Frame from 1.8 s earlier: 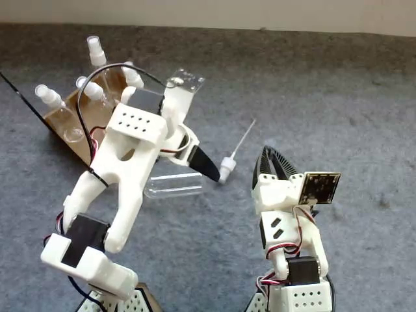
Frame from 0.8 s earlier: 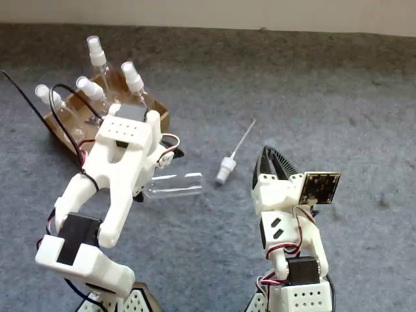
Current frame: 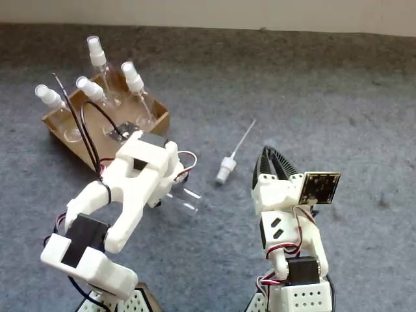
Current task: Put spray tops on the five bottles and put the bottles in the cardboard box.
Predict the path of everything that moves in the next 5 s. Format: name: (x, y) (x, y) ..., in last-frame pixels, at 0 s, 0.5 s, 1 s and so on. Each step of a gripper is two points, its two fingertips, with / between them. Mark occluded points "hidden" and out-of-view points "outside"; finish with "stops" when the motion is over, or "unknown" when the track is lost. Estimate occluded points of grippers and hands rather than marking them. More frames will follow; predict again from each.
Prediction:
clear plastic bottle: (172, 191) (172, 196) (175, 199) (175, 199) (175, 199) (175, 199) (175, 198) (175, 197) (175, 195) (174, 193) (172, 176)
left gripper: (187, 177)/(158, 205) (194, 198)/(155, 201) (185, 219)/(156, 192) (186, 219)/(156, 190) (197, 211)/(156, 186) (203, 203)/(159, 180) (197, 203)/(160, 183) (192, 202)/(162, 185) (191, 201)/(163, 184) (192, 199)/(164, 183) (195, 176)/(162, 163)

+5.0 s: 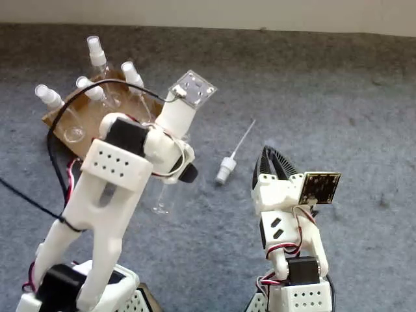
clear plastic bottle: (172, 176) (172, 190) (163, 194) (161, 196) (160, 196) (156, 197) (150, 196) stops
white spray top with tube: (233, 157) (233, 157) (233, 157) (233, 157) (233, 157) (233, 157) (233, 156) (233, 156) (233, 155) (229, 134) (231, 175)
left gripper: (195, 176)/(162, 163) (194, 188)/(161, 176) (186, 189)/(153, 179) (183, 190)/(150, 181) (183, 190)/(149, 181) (178, 187)/(144, 180) (170, 183)/(136, 179) stops
right gripper: (265, 146)/(268, 146) (265, 146)/(268, 146) (265, 147)/(268, 147) (261, 162)/(264, 162) (257, 166)/(260, 166) (248, 171)/(254, 168) (236, 177)/(249, 176) (233, 179)/(246, 177) (231, 180)/(244, 178) (239, 165)/(252, 158) (251, 193)/(258, 183)

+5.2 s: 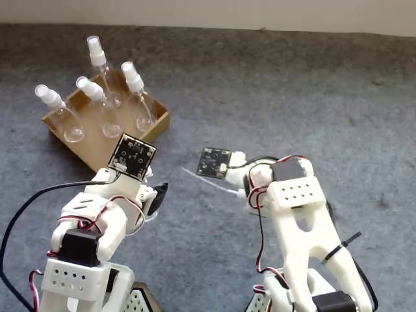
white spray top with tube: (231, 191) (241, 194) (240, 194) (240, 194) (240, 194) (241, 195) (240, 202) (238, 209) (238, 212) (240, 217) (243, 217)
right gripper: (255, 204)/(261, 193) (265, 208)/(271, 192) (263, 205)/(278, 192) (256, 195)/(280, 198) (252, 188)/(271, 203) (254, 192)/(270, 209) (254, 195)/(271, 212) (254, 197)/(271, 215) (253, 196)/(270, 211) (251, 194)/(267, 206) (249, 192)/(267, 200)

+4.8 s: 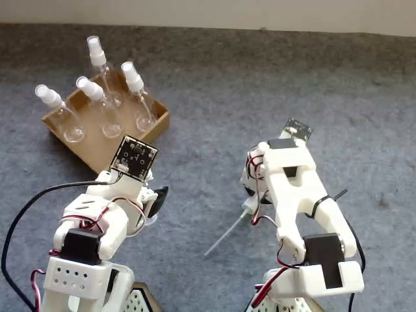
white spray top with tube: (241, 218) (245, 215) (248, 215) (249, 215) stops
right gripper: (250, 194)/(268, 203) (249, 190)/(267, 196) (249, 188)/(267, 193) (250, 187)/(269, 192) (250, 186)/(270, 191) (253, 180)/(276, 184) (260, 174)/(284, 175) (266, 176)/(292, 177) (257, 189)/(283, 191) (252, 194)/(275, 201) (252, 192)/(273, 202)

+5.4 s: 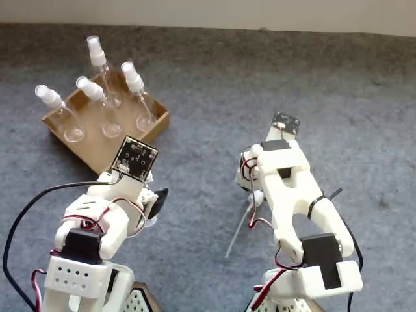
clear plastic bottle: (147, 200) (147, 200) (148, 201) (148, 201) (166, 206) (180, 213) (200, 217) (212, 219) (211, 217) stops
white spray top with tube: (247, 216) (250, 218) (255, 214) (259, 211) (255, 162) (267, 159) (287, 159) (295, 157) (285, 152) (276, 146) (264, 145)
left gripper: (168, 189)/(135, 183) (168, 189)/(135, 183) (169, 190)/(136, 183) (170, 191)/(136, 184) (188, 198)/(156, 185) (202, 209)/(172, 189) (227, 217)/(199, 190) (242, 221)/(214, 190) (241, 217)/(213, 187) (240, 213)/(212, 184) (237, 216)/(209, 185)
right gripper: (246, 190)/(267, 200) (246, 198)/(265, 207) (248, 195)/(266, 199) (250, 191)/(267, 191) (246, 133)/(264, 131) (259, 132)/(280, 132) (281, 132)/(301, 135) (290, 131)/(310, 136) (279, 130)/(300, 134) (267, 129)/(290, 132) (252, 132)/(279, 134)

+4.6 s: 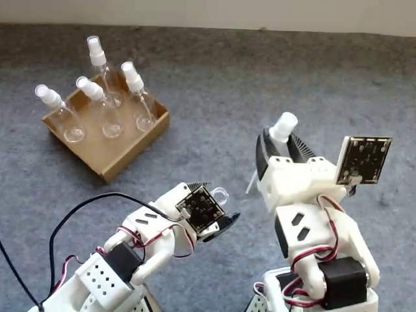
white spray top with tube: (274, 145) (262, 145) (260, 146) (260, 146) (260, 146) (263, 147) (266, 149) (257, 154) (242, 154) (246, 147) (249, 150)
right gripper: (265, 129)/(288, 131) (248, 133)/(276, 135) (249, 133)/(278, 135) (249, 133)/(277, 135) (249, 134)/(277, 135) (251, 135)/(280, 137) (253, 137)/(282, 139) (243, 145)/(276, 144) (228, 145)/(261, 144) (233, 134)/(262, 134) (236, 138)/(266, 138)

